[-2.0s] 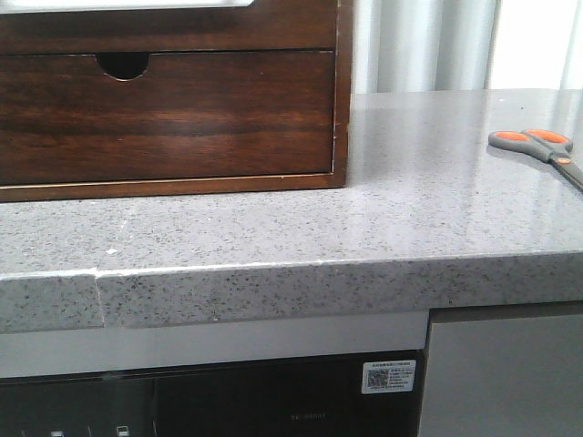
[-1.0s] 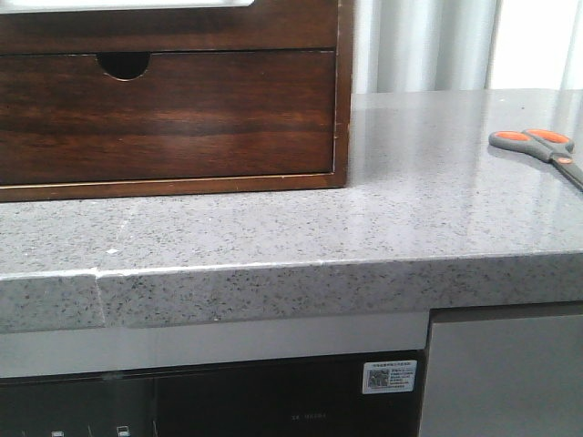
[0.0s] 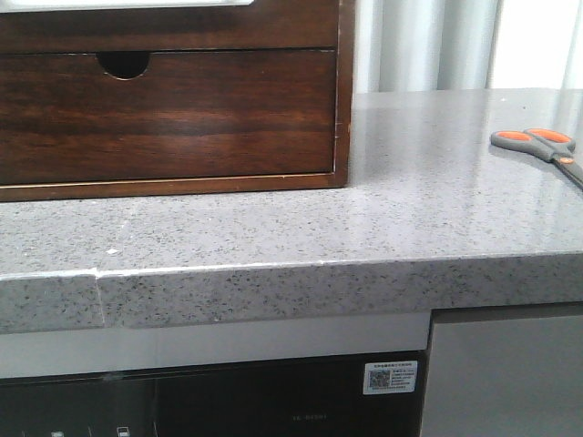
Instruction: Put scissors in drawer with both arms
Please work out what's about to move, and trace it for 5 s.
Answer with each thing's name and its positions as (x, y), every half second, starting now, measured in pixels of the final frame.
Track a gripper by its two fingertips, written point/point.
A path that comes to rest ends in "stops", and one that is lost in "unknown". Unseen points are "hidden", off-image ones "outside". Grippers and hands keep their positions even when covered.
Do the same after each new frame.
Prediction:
wooden drawer with white handle: (150, 18) (150, 18) (150, 18) (150, 18) (150, 18) (150, 18) (149, 19) (146, 21) (142, 24) (137, 28) (137, 32)
left gripper: outside outside outside outside outside (91, 8)/(77, 0) (74, 7)/(73, 0) (51, 6)/(61, 0) outside outside outside

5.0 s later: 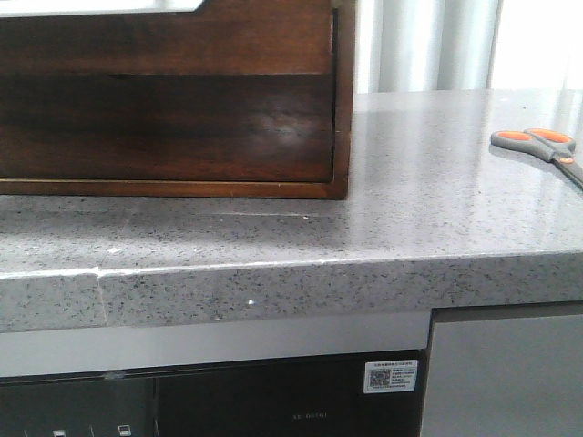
grey and orange scissors: (547, 154) (547, 154) (547, 154) (547, 154) (538, 154) (519, 121) hidden hidden hidden hidden hidden
right gripper: outside outside (563, 134)/(581, 132) (533, 160)/(580, 158) (533, 166)/(566, 164) (518, 130)/(545, 130) outside outside outside outside outside

